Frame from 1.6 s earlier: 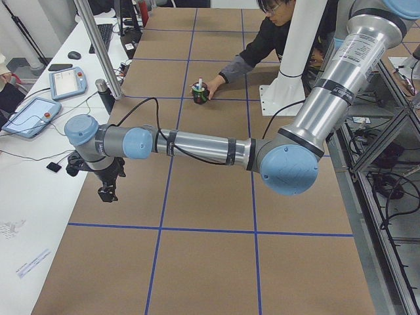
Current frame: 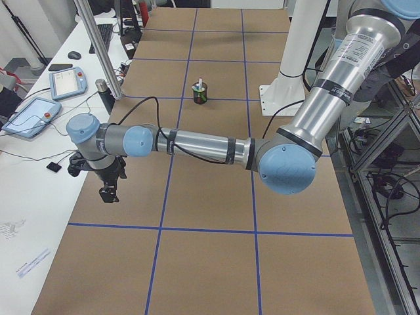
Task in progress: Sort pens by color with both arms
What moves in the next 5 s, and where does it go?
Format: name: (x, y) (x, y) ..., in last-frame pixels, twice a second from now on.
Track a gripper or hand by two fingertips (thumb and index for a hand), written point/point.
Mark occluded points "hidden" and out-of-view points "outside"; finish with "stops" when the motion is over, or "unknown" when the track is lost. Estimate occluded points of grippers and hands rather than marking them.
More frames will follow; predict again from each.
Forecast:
human hand: outside outside outside outside outside (342, 92)/(343, 96) (345, 100)/(346, 105) (351, 102)/(353, 107) (368, 80)/(369, 84) outside outside
robot's left gripper: (116, 199)/(123, 178) (118, 181)/(124, 161) (126, 163)/(130, 144) (151, 130)/(151, 114) (175, 111)/(173, 96) (184, 106)/(182, 92) (188, 105)/(186, 91) stops
robot's right gripper: (195, 8)/(198, 3) (178, 22)/(180, 17) (178, 36)/(178, 30) (182, 50)/(182, 43) (187, 65)/(185, 57) (192, 74)/(190, 66) (197, 81)/(194, 73) (196, 85)/(194, 78) (197, 88)/(195, 81) stops

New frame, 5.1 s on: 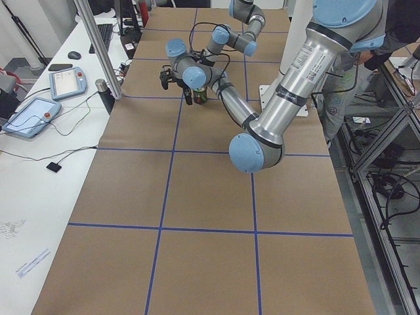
blue pen: hidden hidden hidden hidden hidden (158, 54) (165, 59) (171, 64) (172, 71) (171, 76) (169, 79)
robot's left gripper: (190, 105)/(188, 91) (190, 104)/(188, 90) (190, 99)/(187, 85) (188, 91)/(184, 78) (189, 86)/(184, 74) (198, 83)/(187, 75) (200, 82)/(187, 77) (205, 83)/(192, 79) (205, 81)/(194, 78) (203, 80)/(195, 78) (201, 81)/(195, 79)
robot's right gripper: (196, 87)/(195, 84) (195, 84)/(194, 82) (190, 74)/(190, 72) (188, 62)/(188, 60) (164, 42)/(164, 41) (154, 47)/(154, 46) (158, 50)/(160, 49) (167, 60)/(168, 59) (170, 63)/(171, 61) (167, 62)/(169, 58) (158, 44)/(164, 37)

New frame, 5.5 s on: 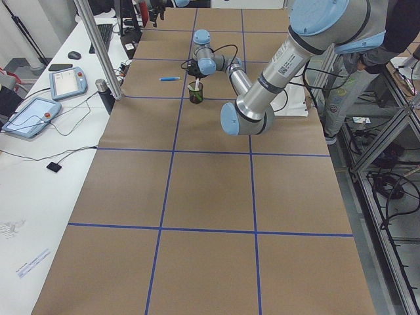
white marker with red cap: (196, 89) (195, 76) (189, 64) (179, 55) (170, 61) (167, 67) (172, 72) (177, 77) (178, 81) (179, 84) (180, 85)
human hand: outside outside outside (365, 80)/(365, 86) (363, 75)/(364, 81) (362, 72)/(364, 77) outside outside outside outside outside
robot's left gripper: (199, 79)/(196, 79) (198, 70)/(195, 69) (197, 53)/(194, 51) (188, 49)/(187, 47) (178, 58)/(178, 55) (174, 68)/(174, 66) (180, 75)/(180, 73) (189, 81)/(189, 79) (189, 82)/(189, 80) (188, 80)/(188, 74) (184, 68)/(186, 59)
robot's right gripper: (155, 23)/(162, 17) (154, 13)/(161, 8) (165, 7)/(171, 2) (178, 5)/outside outside outside outside outside stops

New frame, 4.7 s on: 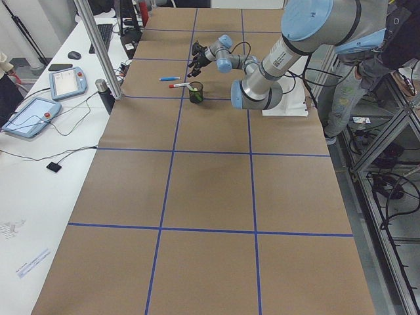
robot's left gripper: (188, 77)/(189, 69) (182, 64)/(184, 54) (178, 73)/(179, 61) (168, 101)/(170, 88) (154, 136)/(157, 121) (146, 163)/(150, 146) (142, 183)/(146, 164) (144, 196)/(147, 177) stops
robot's right gripper: outside outside outside (169, 13)/(170, 7) (177, 52)/(174, 45) (178, 71)/(176, 63) (178, 84)/(176, 77) (183, 89)/(181, 83) (184, 90)/(182, 84) stops

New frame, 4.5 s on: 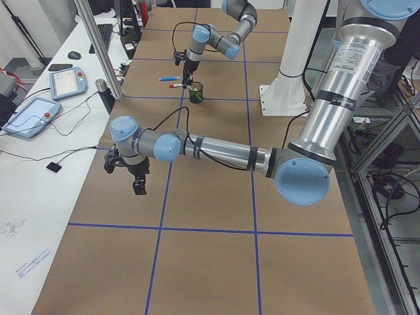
green highlighter: (195, 93) (196, 93) (196, 93) (197, 93) (197, 88) (198, 85) hidden hidden hidden hidden (169, 73)
robot's left gripper: (144, 194)/(148, 175) (144, 194)/(147, 175) (144, 194)/(147, 175) (144, 194)/(148, 175) (144, 191)/(147, 172) (146, 166)/(144, 147) (155, 137)/(151, 120) (159, 126)/(153, 110) (164, 106)/(160, 91) (170, 88)/(169, 72) (179, 83)/(180, 68)
robot's right gripper: (184, 89)/(183, 85) (185, 89)/(184, 86) (186, 89)/(186, 87) (188, 89)/(187, 87) (189, 87)/(189, 86) (188, 76)/(188, 74) (178, 64)/(178, 62) (159, 54)/(160, 53) (154, 58)/(154, 56) (161, 62)/(162, 60) (160, 69)/(160, 67)

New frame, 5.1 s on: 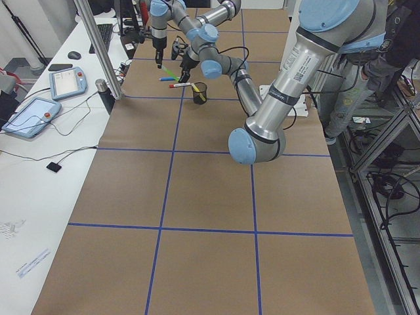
green highlighter: (169, 73) (168, 81) (167, 89) (166, 95) stops
robot's left gripper: (180, 82)/(182, 68) (182, 82)/(185, 69) (186, 86)/(188, 72) (191, 84)/(193, 73) (190, 83)/(191, 76) (188, 86)/(188, 80) (190, 86)/(191, 80) stops
robot's right gripper: (160, 70)/(160, 69) (160, 73)/(161, 68) (155, 65)/(157, 57) (154, 46)/(157, 39) (158, 29)/(162, 23) (166, 17)/(170, 10) (170, 13)/(174, 6) (180, 10)/(184, 5) (184, 9)/(187, 4) stops

